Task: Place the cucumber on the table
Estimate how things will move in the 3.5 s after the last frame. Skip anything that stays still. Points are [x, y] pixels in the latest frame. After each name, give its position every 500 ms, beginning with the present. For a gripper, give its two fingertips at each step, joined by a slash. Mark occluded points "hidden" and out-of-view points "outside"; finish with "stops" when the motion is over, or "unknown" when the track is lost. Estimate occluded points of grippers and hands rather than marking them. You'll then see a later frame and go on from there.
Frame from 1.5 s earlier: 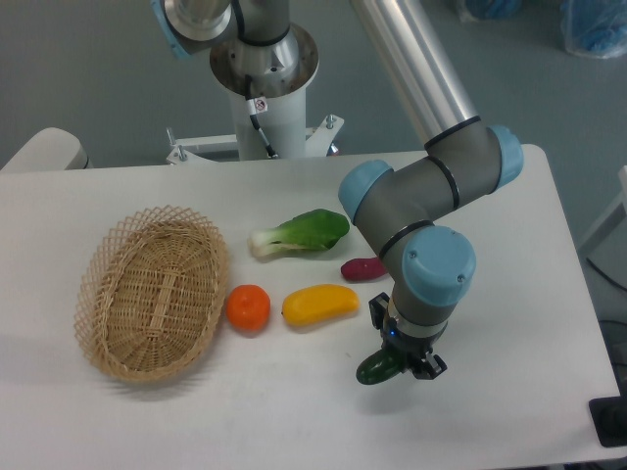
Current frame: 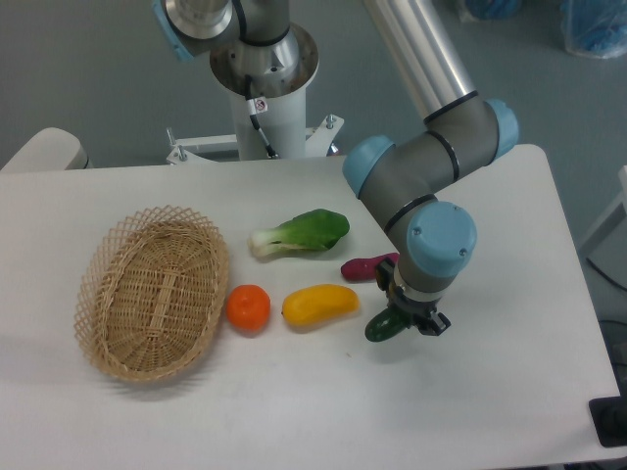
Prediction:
gripper: [407, 316]/[399, 308] [404, 312]/[397, 304] [406, 322]/[396, 314] [416, 331]/[384, 306] [428, 333]/[386, 300] [445, 339]/[400, 303] [446, 352]/[405, 311] [443, 368]/[402, 325]

